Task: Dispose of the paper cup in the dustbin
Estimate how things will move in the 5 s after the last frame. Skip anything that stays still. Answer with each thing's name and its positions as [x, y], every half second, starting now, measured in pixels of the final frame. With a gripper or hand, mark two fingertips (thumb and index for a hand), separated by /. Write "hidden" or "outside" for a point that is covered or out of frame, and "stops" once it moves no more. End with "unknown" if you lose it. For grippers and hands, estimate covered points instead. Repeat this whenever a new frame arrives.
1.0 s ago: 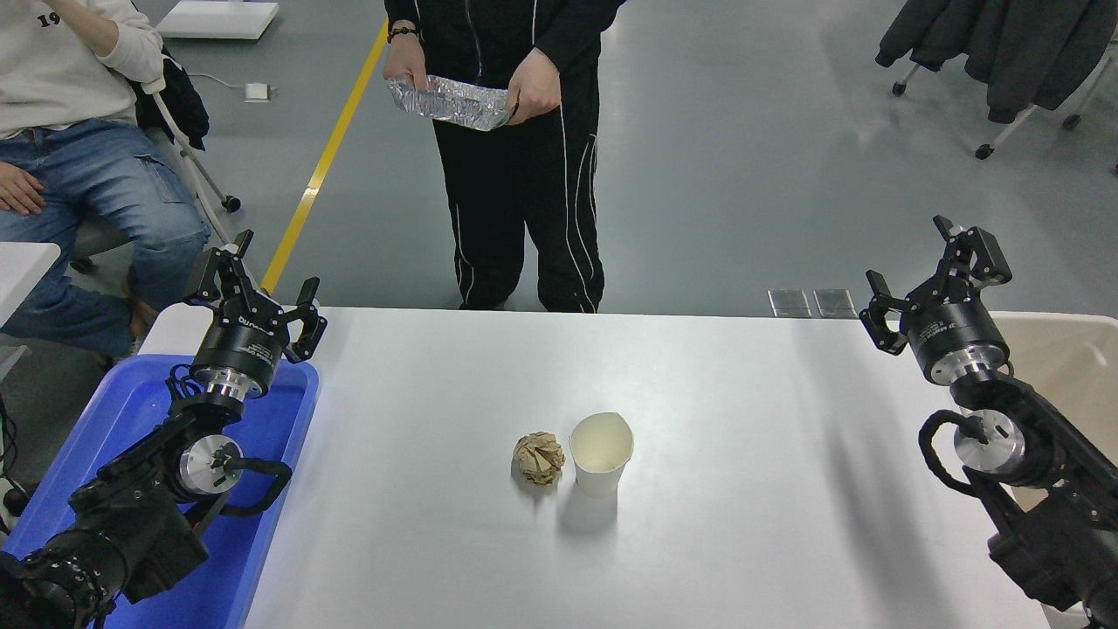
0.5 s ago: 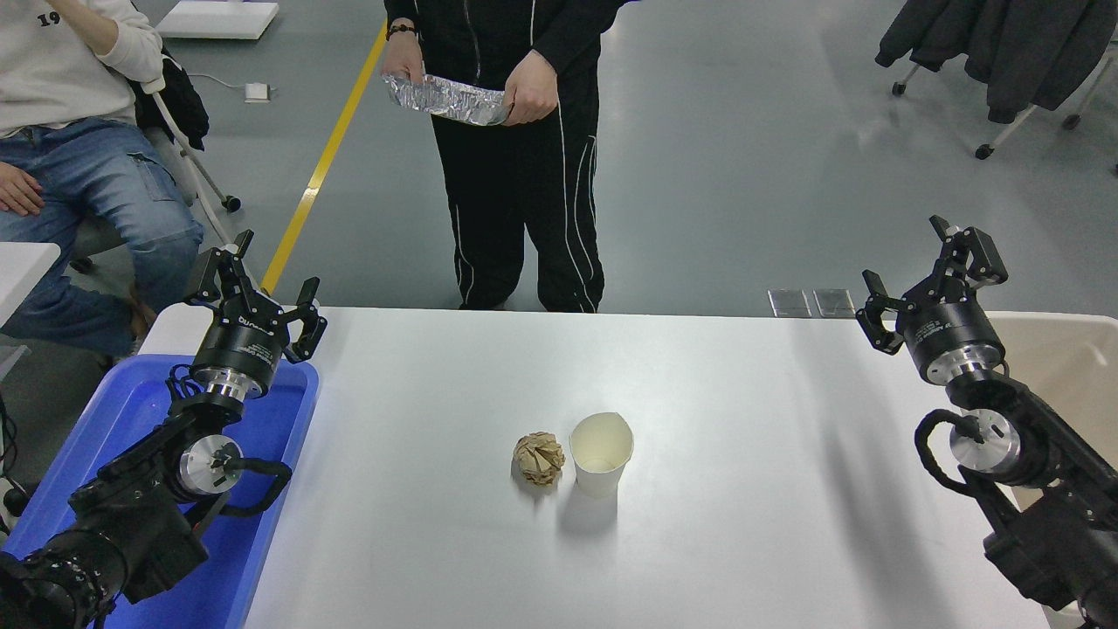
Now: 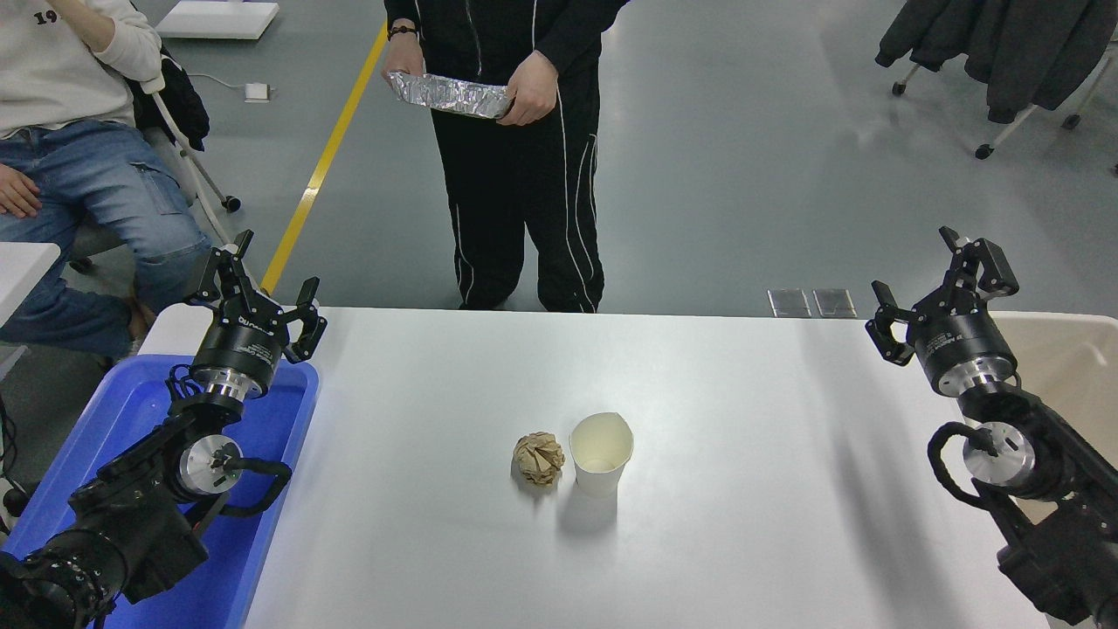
white paper cup: [601, 451] [601, 451] [601, 451] [601, 451] [601, 451] [601, 451] [601, 451] [602, 452] [612, 458] [620, 456] [628, 390]
aluminium foil tray: [452, 96] [454, 98] [459, 101] [454, 101] [451, 103] [442, 100] [433, 97] [421, 92] [401, 92] [396, 98] [398, 102]
right gripper: [877, 283]/[945, 229] [891, 287]/[957, 233] [899, 253]/[957, 193] [791, 223]/[774, 164] [649, 329]/[643, 311] [605, 414]/[598, 401] [614, 446]/[606, 432] [619, 457]/[612, 443] [628, 464]/[621, 450] [642, 462]/[634, 448] [649, 397]/[640, 384]
standing person's left hand (as seen in image): [421, 79]/[398, 86] [428, 84]/[404, 91] [433, 91]/[410, 94] [428, 89]/[405, 96] [421, 92]/[399, 98] [411, 88]/[391, 95] [406, 85]/[385, 92] [397, 82]/[376, 88] [381, 82]/[359, 87] [372, 89]/[352, 95] [373, 94]/[355, 99]
standing person's right hand (as seen in image): [507, 98]/[500, 121] [512, 98]/[509, 121] [517, 98]/[513, 121] [512, 96]/[508, 121] [507, 95]/[505, 119] [496, 94]/[494, 120] [487, 91]/[485, 117] [473, 87]/[471, 112] [453, 88]/[452, 112] stops

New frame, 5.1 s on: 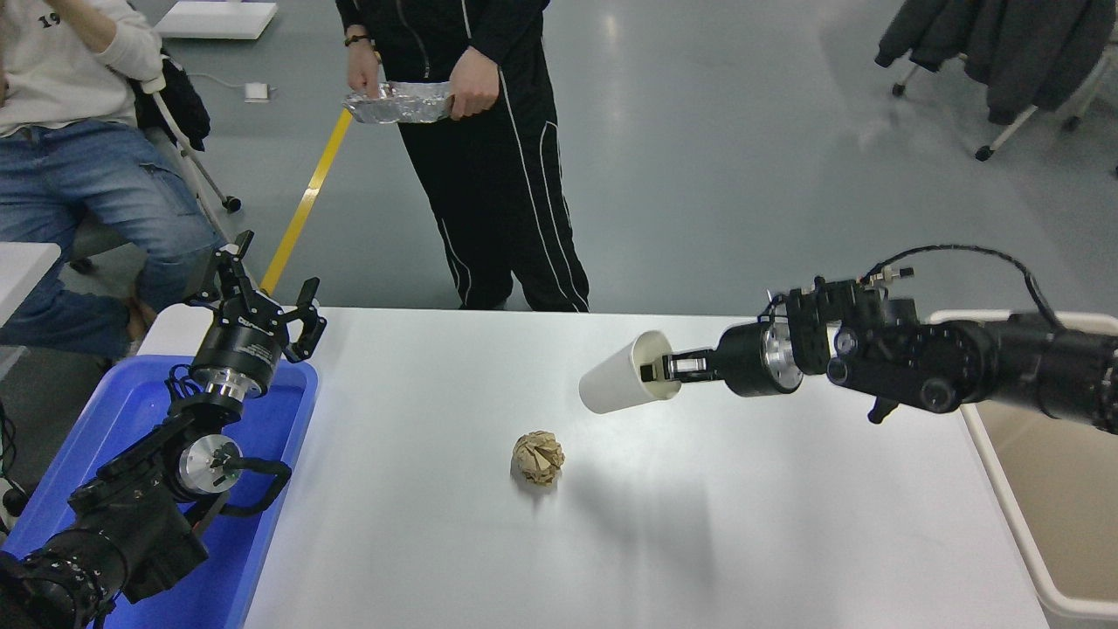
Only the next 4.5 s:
white paper cup: [629, 374] [678, 236] [795, 145] [983, 147] [1104, 229] hidden [1092, 433] [1081, 433] hidden hidden
aluminium foil tray: [398, 103] [397, 100] [393, 97] [393, 95] [409, 96] [434, 100] [490, 108] [524, 112] stops
right gripper: [650, 381]/[641, 369] [716, 258]/[709, 241] [832, 179]/[827, 159] [966, 157]/[959, 140] outside outside [1076, 426]/[1092, 418] [1073, 408]/[1092, 399] [1066, 315]/[1085, 304] [1064, 208]/[1081, 196]
standing person's left hand (as seen in image): [374, 94]/[356, 100] [371, 94]/[352, 99] [364, 93]/[346, 97] [363, 94]/[345, 97] [376, 97]/[358, 104] [395, 96]/[381, 114] [446, 106]/[435, 124] [479, 112]/[470, 133] stops
standing person's right hand (as seen in image): [451, 94]/[452, 117] [448, 93]/[450, 116] [443, 91]/[445, 113] [443, 87]/[444, 110] [462, 85]/[460, 110] [489, 90]/[486, 117] [544, 101]/[540, 126] [579, 102]/[574, 129] stops

